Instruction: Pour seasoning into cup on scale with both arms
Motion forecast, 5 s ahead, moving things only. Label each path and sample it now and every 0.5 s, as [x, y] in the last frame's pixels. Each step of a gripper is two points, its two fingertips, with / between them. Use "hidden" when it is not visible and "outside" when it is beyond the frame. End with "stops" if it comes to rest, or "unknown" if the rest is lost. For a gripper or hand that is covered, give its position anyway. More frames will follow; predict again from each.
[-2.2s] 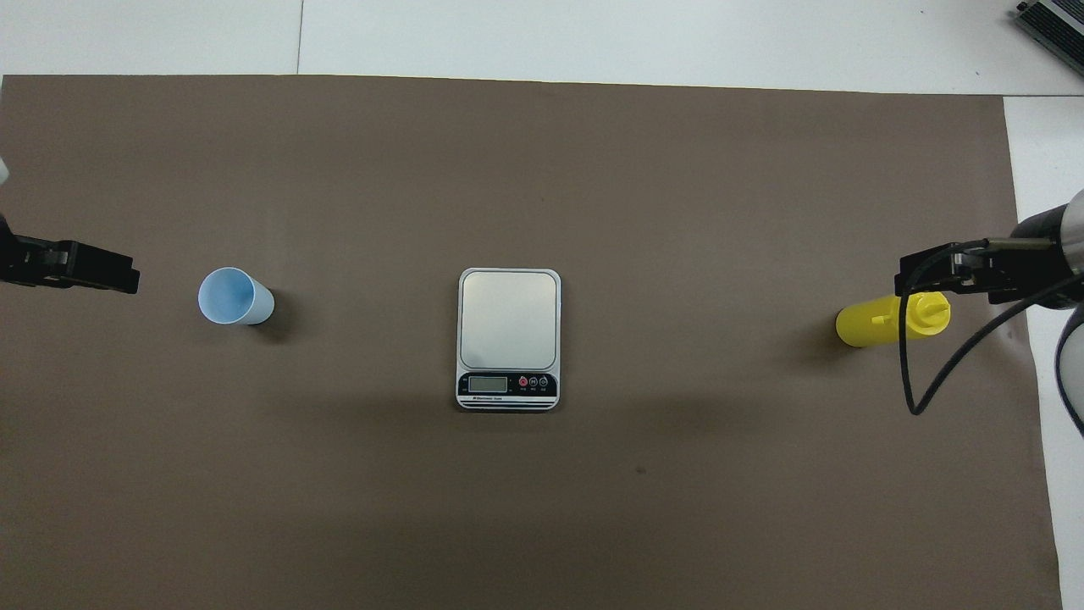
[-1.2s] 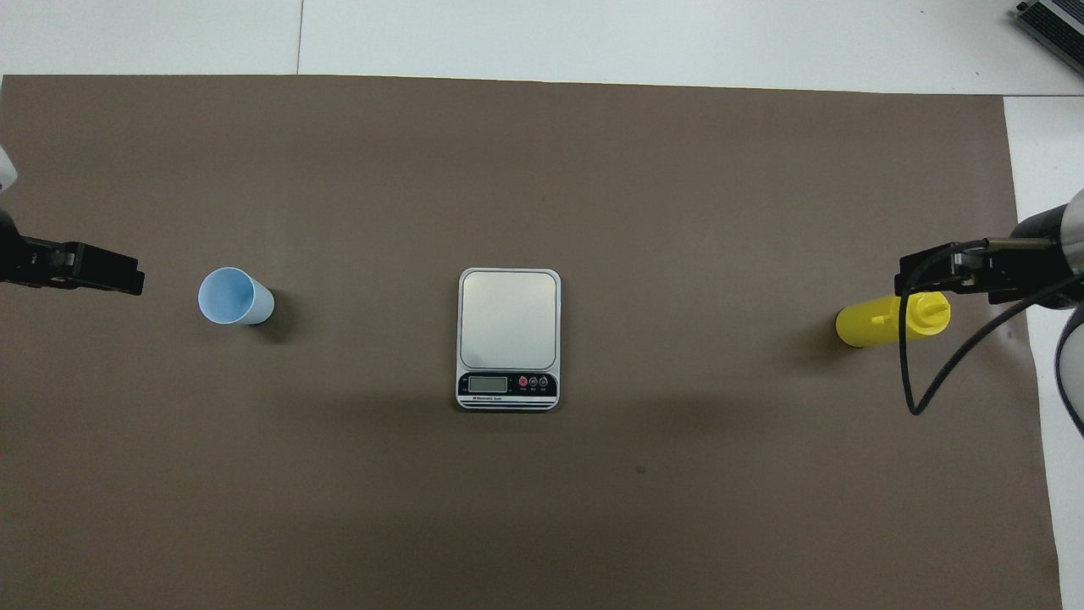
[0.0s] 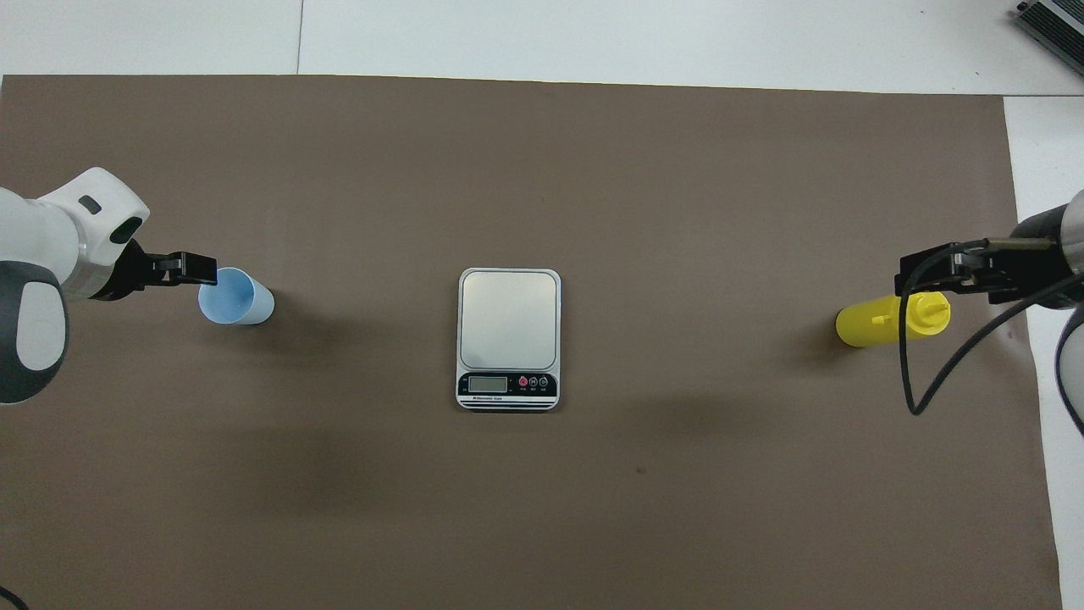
light blue cup: [235, 297] [235, 297] [235, 297] [235, 295] [245, 249] [334, 242] [449, 264] [498, 291] [506, 300] stops
robot's left gripper: [207, 286]/[141, 294] [226, 296]/[164, 307] [233, 301]/[194, 308] [209, 289]/[207, 289] [207, 253]/[204, 254] [318, 248]/[315, 248] [432, 275]/[429, 275] [483, 297]/[481, 298] [483, 304]/[480, 304] [494, 295]/[459, 302] [400, 245]/[329, 258]
robot's right gripper: [990, 292]/[902, 285] [990, 292]/[902, 285] [990, 292]/[902, 285] [990, 292]/[902, 285] [990, 292]/[902, 285] [990, 292]/[902, 285] [990, 292]/[902, 285] [990, 292]/[902, 285] [1003, 293]/[914, 284] [1016, 296]/[928, 286] [1034, 294]/[948, 274]

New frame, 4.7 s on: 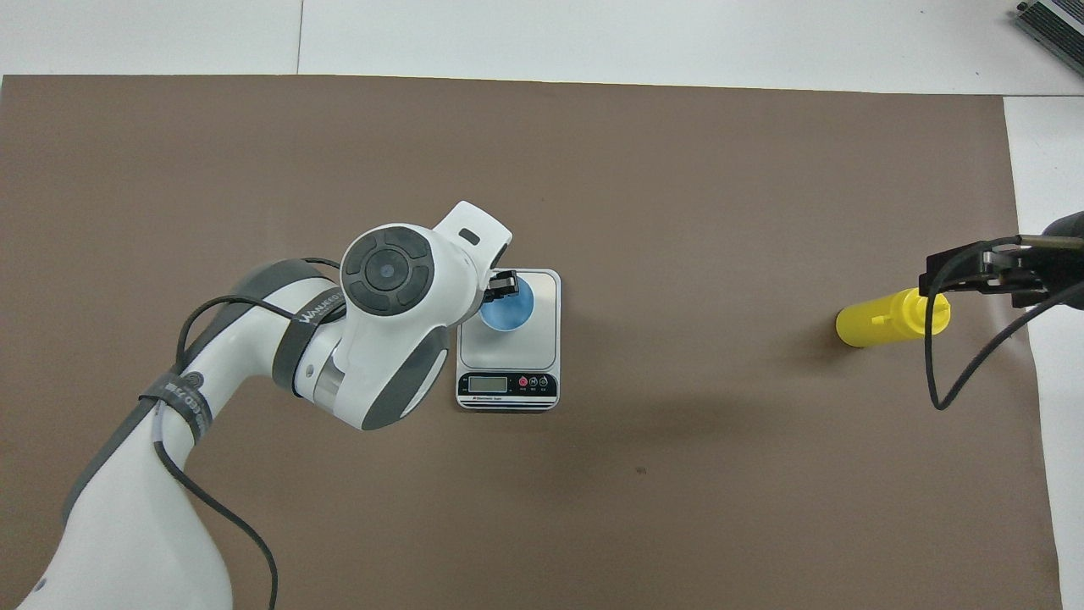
yellow squeeze bottle: [891, 319] [891, 319] [891, 319] [891, 319] [891, 319] [891, 319] [887, 312] [865, 254] [820, 202] [732, 194] [650, 207]
robot's left gripper: [465, 263]/[404, 277] [341, 247]/[266, 254] [223, 266]/[140, 263] [158, 279]/[63, 271] [145, 282]/[51, 276] [145, 283]/[51, 276] [142, 283]/[48, 275] [139, 281]/[44, 273] [140, 282]/[44, 274] [123, 282]/[27, 276] [118, 280]/[21, 276]
robot's right gripper: [1011, 294]/[923, 284] [1060, 277]/[979, 244] [1032, 272]/[977, 222] [983, 295]/[941, 243] [929, 322]/[895, 269] [903, 350]/[871, 295] [888, 339]/[870, 300] [856, 278]/[850, 241] [812, 225]/[817, 188] [738, 215]/[744, 176] [678, 225]/[677, 184]

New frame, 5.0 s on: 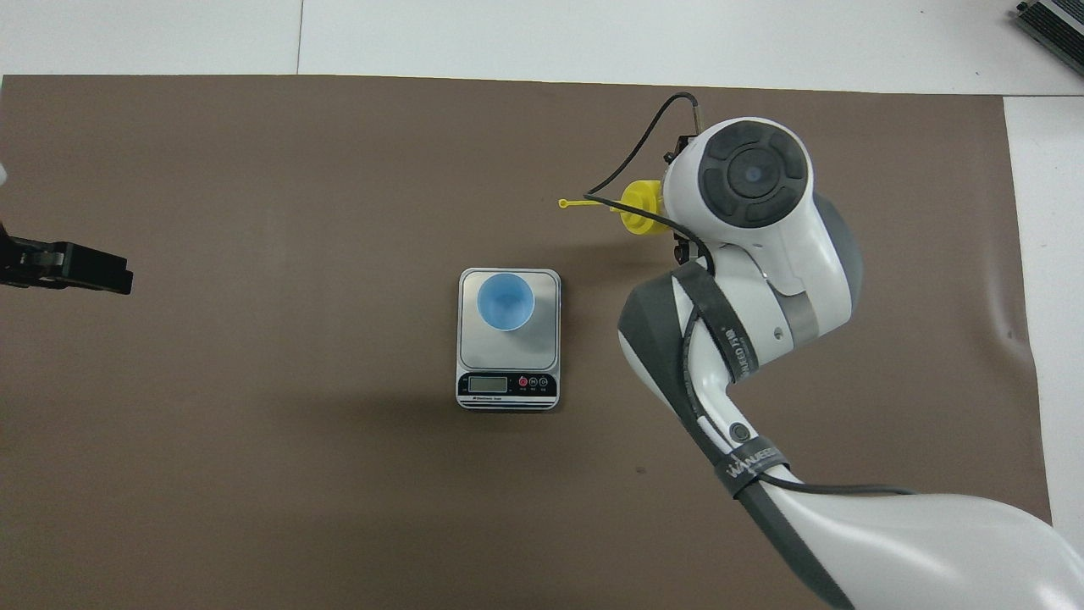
yellow squeeze bottle: [650, 207] [642, 208] [630, 207] [616, 207] [605, 212] [600, 218] [603, 212] [631, 193] [638, 193] [652, 197] [705, 214]
robot's left gripper: [117, 280]/[21, 276] [124, 279]/[29, 275] [133, 282]/[39, 277] [136, 282]/[42, 277] stops
robot's right gripper: [681, 224]/[680, 184] [640, 233]/[637, 194] [625, 224]/[614, 186] [612, 221]/[593, 186] [601, 229]/[579, 197] [602, 240]/[576, 211] [599, 228]/[574, 197] [622, 208]/[606, 170] [640, 219]/[640, 175] [664, 223]/[674, 182] [712, 247]/[715, 206]

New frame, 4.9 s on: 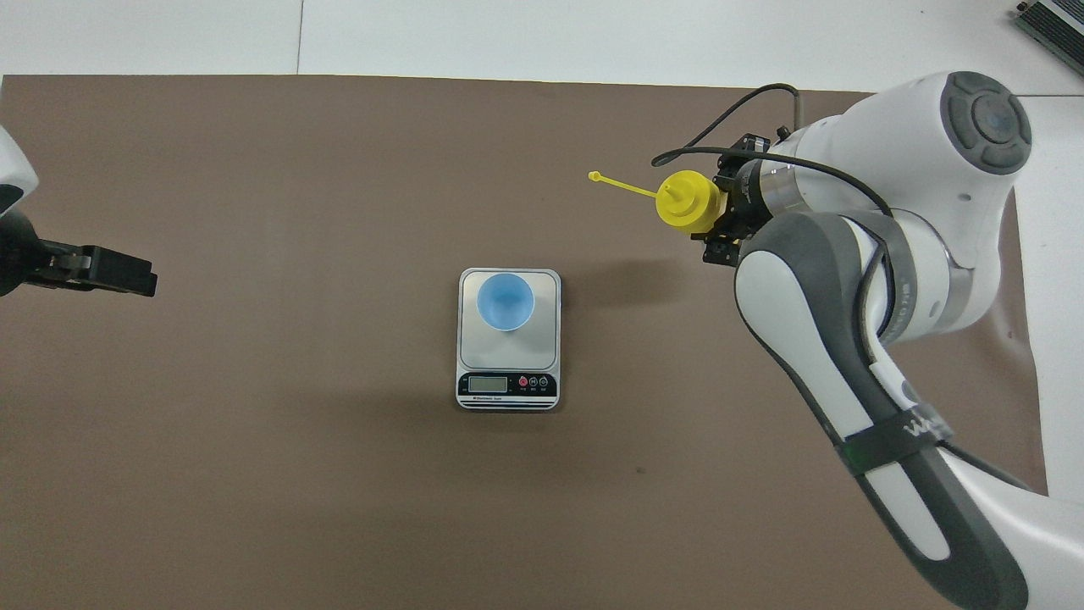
yellow squeeze bottle: [693, 202] [747, 259] [841, 283] [865, 307] [877, 323] [882, 324] stops
robot's right gripper: [699, 237]/[706, 196] [755, 283]/[745, 244] [831, 303]/[815, 265] [870, 326]/[855, 290] [869, 344]/[856, 310] [906, 351]/[885, 290] [966, 355]/[933, 298] [1011, 334]/[963, 284] [991, 306]/[918, 282] [973, 275]/[883, 270] [1024, 266]/[926, 259]

